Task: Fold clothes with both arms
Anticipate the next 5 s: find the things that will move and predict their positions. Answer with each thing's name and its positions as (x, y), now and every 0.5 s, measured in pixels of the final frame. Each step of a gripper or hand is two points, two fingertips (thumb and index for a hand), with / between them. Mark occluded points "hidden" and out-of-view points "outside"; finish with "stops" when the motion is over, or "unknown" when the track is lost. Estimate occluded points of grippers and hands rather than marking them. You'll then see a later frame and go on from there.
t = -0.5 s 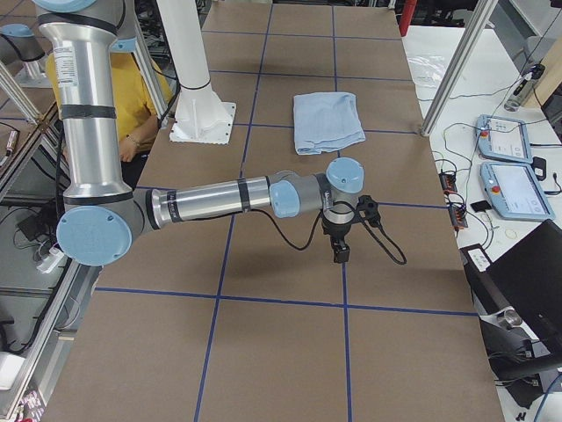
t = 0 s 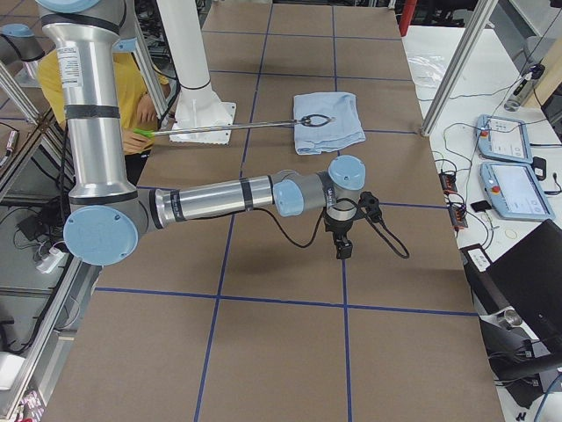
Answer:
light blue shirt: (328, 122) (306, 108) (287, 95) (284, 87) (277, 81) (254, 83) (254, 83) (255, 82) (259, 77) (264, 73) (274, 77)
long reacher tool with green handle: (234, 127) (223, 122) (214, 119) (217, 138) (219, 154) (221, 155) (220, 153) (219, 150) (216, 141) (212, 132) (218, 130)
hand on the right: (139, 118)/(143, 122) (187, 90)/(194, 92) (233, 64)/(242, 64) (252, 60)/(260, 61) (257, 57)/(264, 60) (214, 63)/(218, 70) (215, 67)/(220, 72) (220, 71)/(226, 74) (237, 76)/(244, 81) (253, 81)/(262, 88) (260, 82)/(268, 90)
robot's right gripper: (329, 232)/(340, 256) (332, 228)/(344, 253) (334, 226)/(346, 250) (337, 227)/(350, 250) stops

